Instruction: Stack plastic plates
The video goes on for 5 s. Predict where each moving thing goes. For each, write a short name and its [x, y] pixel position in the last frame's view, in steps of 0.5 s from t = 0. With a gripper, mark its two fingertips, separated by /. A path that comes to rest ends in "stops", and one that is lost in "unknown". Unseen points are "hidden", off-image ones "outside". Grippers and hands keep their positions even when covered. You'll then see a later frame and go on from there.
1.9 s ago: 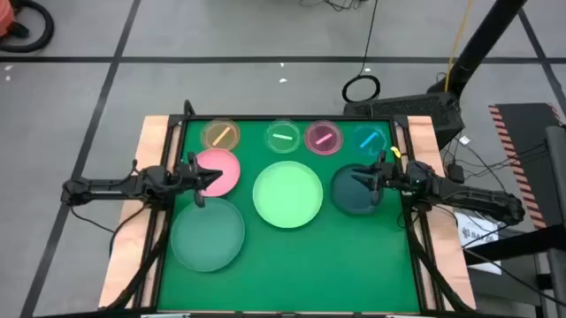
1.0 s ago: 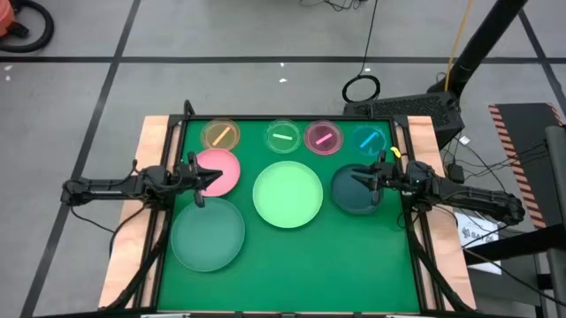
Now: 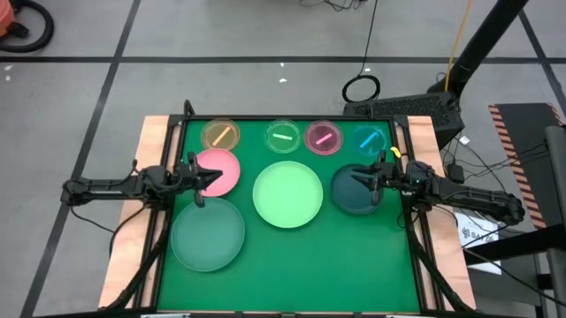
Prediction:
robot's left gripper: [222, 173]/[223, 174] [216, 163]/[216, 165] [204, 150]/[204, 152] [215, 151]/[216, 152] [220, 149]/[220, 151] [220, 151]/[220, 153] [215, 148]/[216, 150] stops
robot's right gripper: [351, 178]/[351, 173] [354, 165]/[355, 162] [351, 156]/[352, 152] [331, 149]/[332, 145] [307, 154]/[309, 149] [275, 175]/[276, 170] [254, 193]/[255, 187] [229, 198]/[230, 192] [229, 205]/[230, 200] [227, 203]/[230, 194] [225, 207]/[228, 197]

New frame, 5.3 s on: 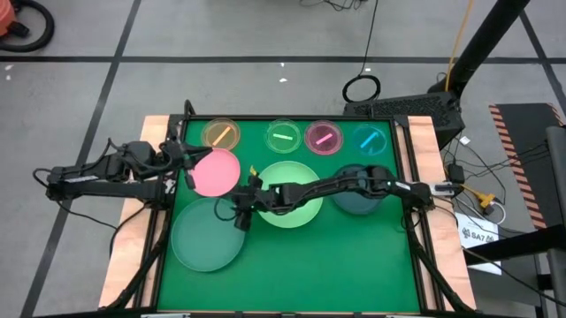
large teal plate: [208, 234] [208, 234] [208, 234] [211, 236] [223, 250] [232, 261] [240, 255] [249, 246] [245, 256] stops
robot's left gripper: [213, 148]/[214, 150] [213, 149]/[214, 150] [213, 149]/[214, 150] [213, 149]/[214, 150] [213, 149]/[214, 150] [213, 149]/[214, 150] [213, 148]/[214, 150] [213, 148]/[214, 150] [213, 149]/[214, 151] [216, 157]/[217, 159] [217, 165]/[217, 167]
robot's right gripper: [231, 209]/[234, 199] [234, 210]/[237, 201] [235, 216]/[237, 207] [236, 213]/[238, 208] [233, 215]/[233, 214] [229, 221]/[229, 221] [231, 217]/[231, 217] [243, 199]/[243, 199] [255, 210]/[255, 210] [283, 251]/[283, 251] [279, 260]/[288, 256]

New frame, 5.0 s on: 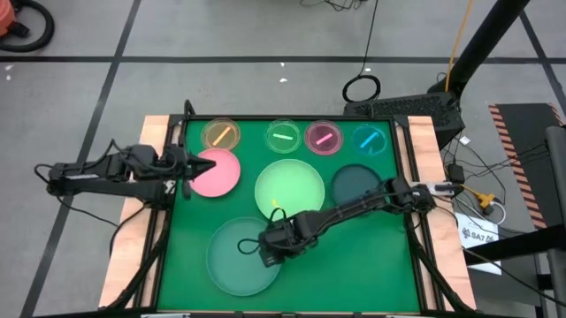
large teal plate: [245, 256] [245, 256] [245, 256] [244, 257] [241, 260] [237, 263] [235, 263] [235, 263] [251, 243] [272, 207] [283, 189]
robot's left gripper: [217, 165]/[217, 167] [216, 178]/[216, 180] [216, 175]/[216, 177] [216, 173]/[216, 175] [216, 172]/[215, 174] [216, 172]/[215, 174] [216, 172]/[215, 174] [216, 173]/[216, 175] [216, 173]/[216, 175] [216, 167]/[216, 170] [216, 165]/[216, 167]
robot's right gripper: [279, 260]/[288, 256] [274, 261]/[283, 259] [277, 252]/[285, 250] [276, 252]/[284, 250] [275, 249]/[279, 248] [272, 250]/[273, 250] [266, 248]/[266, 248] [265, 244]/[265, 244] [284, 217]/[284, 217] [299, 176]/[299, 176] [302, 153]/[302, 153]

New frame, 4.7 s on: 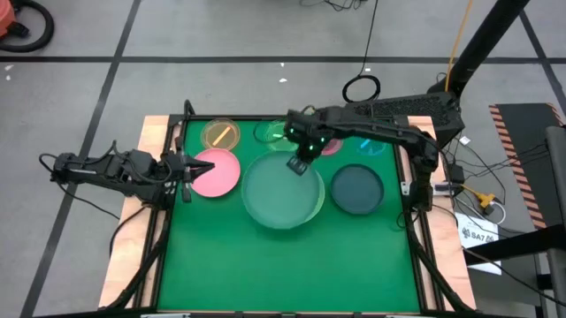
robot's left gripper: [216, 165]/[216, 167] [215, 165]/[216, 166] [214, 158]/[214, 159] [220, 158]/[220, 160] [221, 159]/[222, 161] [225, 162]/[226, 164] [233, 167]/[233, 169] [240, 171]/[240, 172] [230, 160]/[232, 161] [233, 176]/[234, 177] [226, 190]/[226, 191]
robot's right gripper: [301, 161]/[301, 161] [303, 155]/[303, 154] [307, 161]/[307, 161] [308, 161]/[308, 161] [307, 160]/[309, 158] [296, 158]/[299, 152] [310, 171]/[311, 163] [323, 161]/[324, 153] [328, 151]/[329, 143] [331, 136]/[334, 128] [331, 139]/[334, 131]

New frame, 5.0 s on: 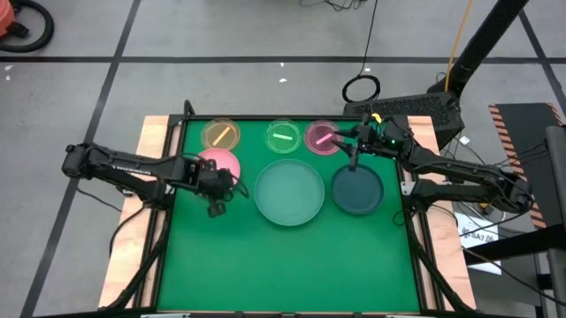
pink plate: [214, 172] [214, 172] [214, 172] [214, 172] [214, 172] [215, 173] [218, 172] [235, 170] [262, 171] [279, 178] [285, 184]
robot's left gripper: [226, 190]/[226, 191] [223, 187]/[224, 191] [224, 184]/[228, 193] [222, 187]/[226, 195] [222, 187]/[226, 195] [224, 192]/[226, 197] [226, 196]/[227, 197] [241, 191]/[241, 192] [263, 191]/[263, 193] [278, 198]/[278, 199] [283, 205]/[283, 207]

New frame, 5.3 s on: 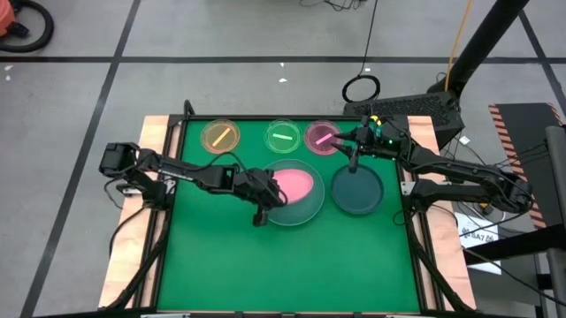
robot's left gripper: [284, 204]/[284, 206] [285, 203]/[284, 205] [285, 198]/[284, 206] [284, 188]/[284, 196] [284, 182]/[284, 191] [269, 167]/[269, 177] [249, 157]/[249, 167] [246, 156]/[247, 166] [243, 149]/[245, 158] stops
robot's right gripper: [331, 142]/[334, 135] [331, 142]/[334, 135] [331, 142]/[334, 135] [331, 142]/[334, 135] [331, 142]/[334, 135] [329, 147]/[331, 141] [325, 176]/[327, 169] [333, 197]/[335, 192] [334, 191]/[338, 184] [357, 210]/[358, 202] [358, 217]/[359, 209]

